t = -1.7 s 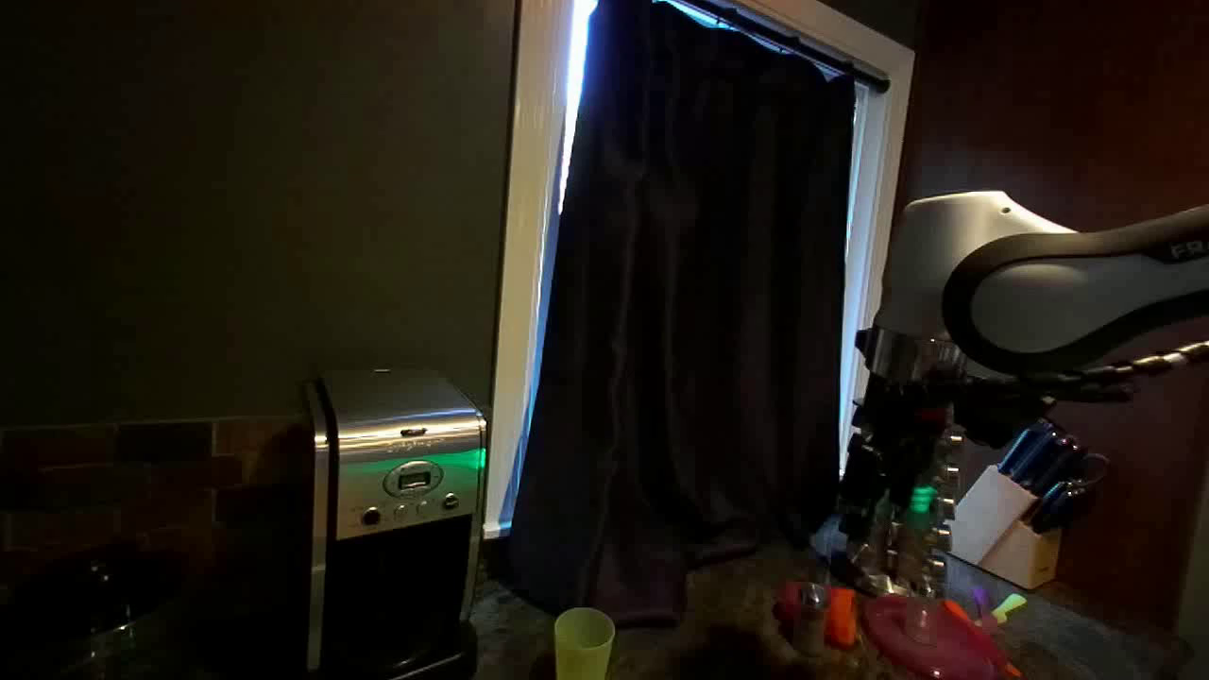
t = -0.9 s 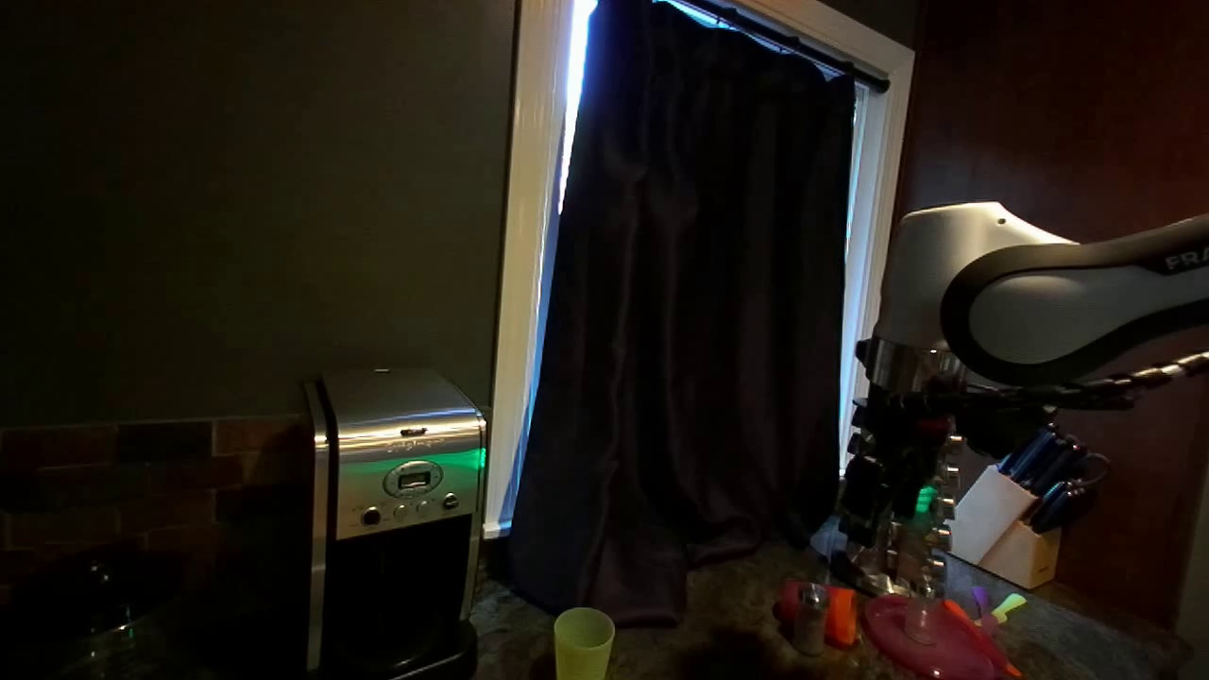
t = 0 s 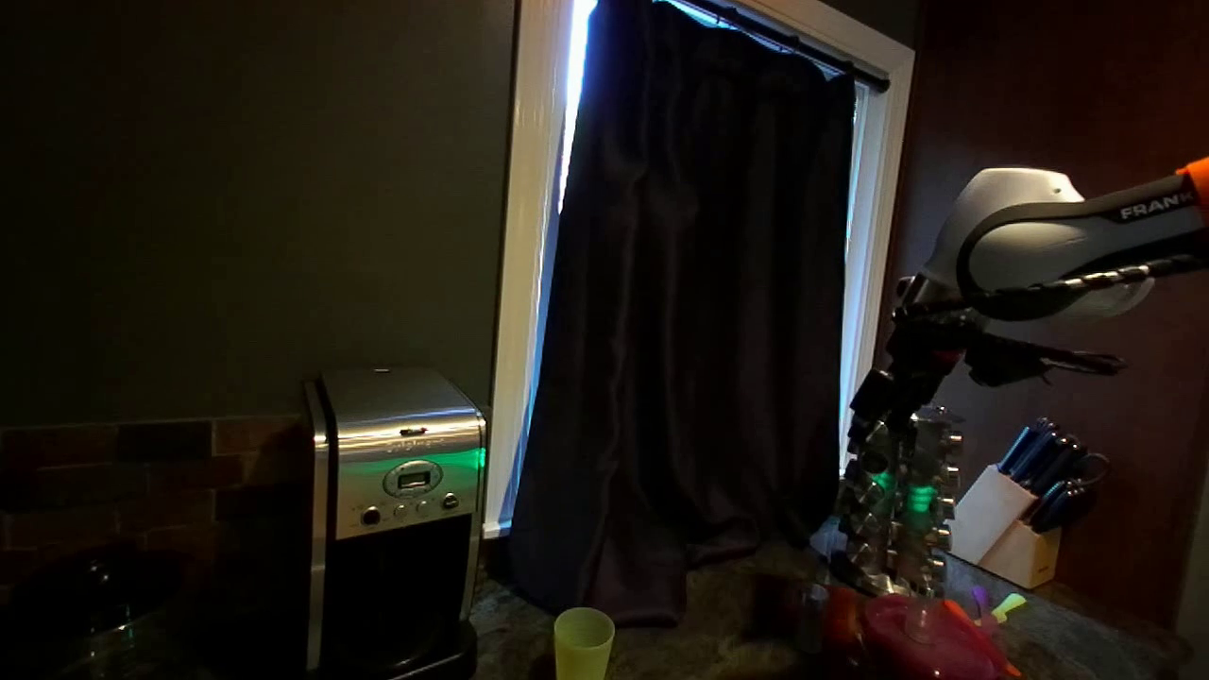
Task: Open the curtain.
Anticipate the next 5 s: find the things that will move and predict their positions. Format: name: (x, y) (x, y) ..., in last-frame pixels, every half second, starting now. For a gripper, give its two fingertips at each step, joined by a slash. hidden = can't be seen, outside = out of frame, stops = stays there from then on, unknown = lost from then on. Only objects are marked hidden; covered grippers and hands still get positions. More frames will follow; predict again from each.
gripper: (891, 431)/(856, 443) (898, 363)/(876, 374) (894, 326)/(879, 333) (889, 322)/(873, 329) (906, 290)/(886, 298) (899, 269)/(880, 277) (887, 251)/(868, 256) (891, 251)/(871, 254) (864, 257)/(847, 260) (847, 262)/(841, 262) (831, 266)/(831, 266)

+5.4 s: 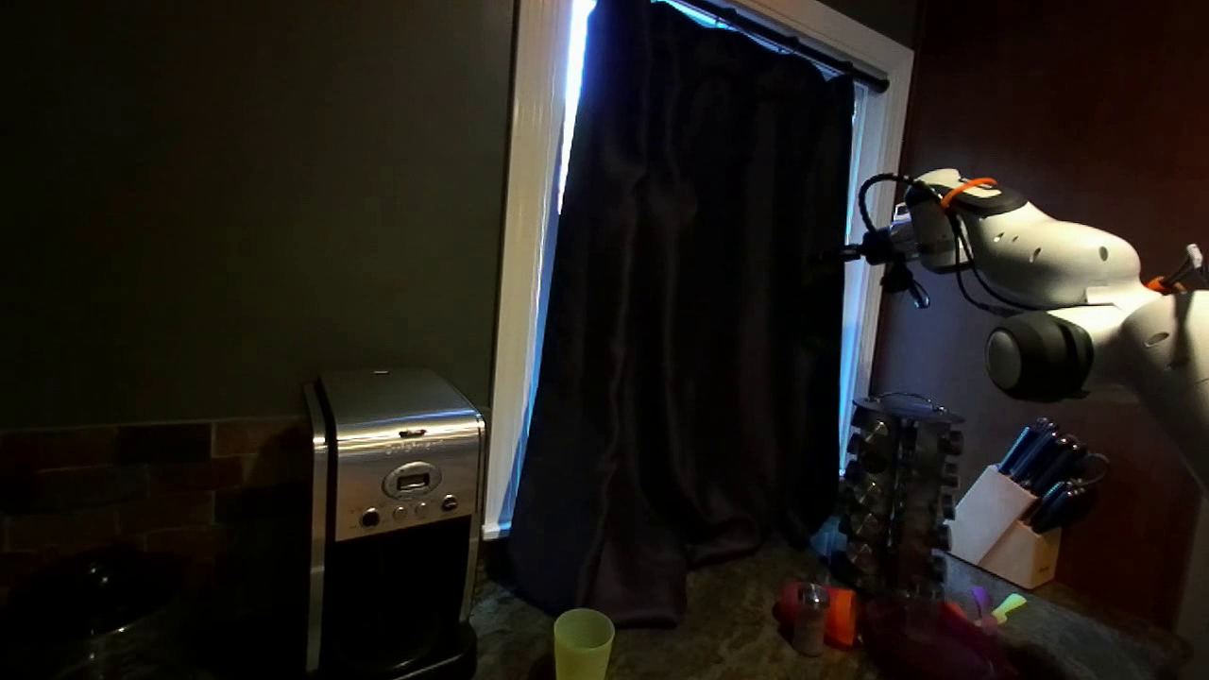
gripper: (809, 264)/(808, 265) (822, 285)/(818, 286) (866, 288)/(854, 290) (870, 285)/(855, 288) (867, 288)/(848, 290) (847, 287)/(829, 284) (828, 277)/(818, 275) (814, 279)/(813, 279) (796, 277)/(796, 277) (767, 267)/(767, 267) (772, 268)/(772, 268)

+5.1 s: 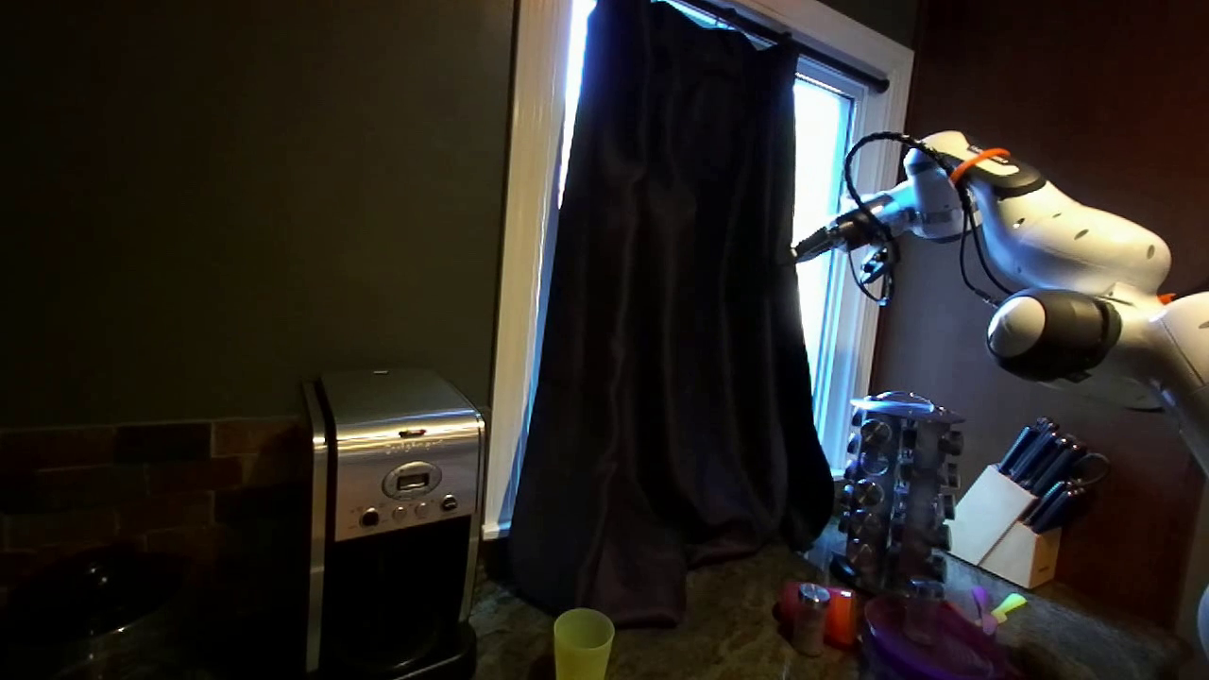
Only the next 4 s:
dark curtain: (671, 315) (671, 315) (659, 321) (640, 331) (619, 341) (604, 346) stops
nested pink and orange cups: (818, 612) (818, 612) (818, 612) (818, 612) (819, 611) (819, 605) (815, 597) (810, 591) (800, 582)
gripper: (775, 267)/(775, 267) (775, 265)/(775, 264) (752, 258)/(752, 258) (686, 249)/(686, 248) (651, 230)/(651, 229) (627, 217)/(628, 217) (629, 271)/(644, 262) (671, 335)/(704, 308) (729, 327)/(754, 304)

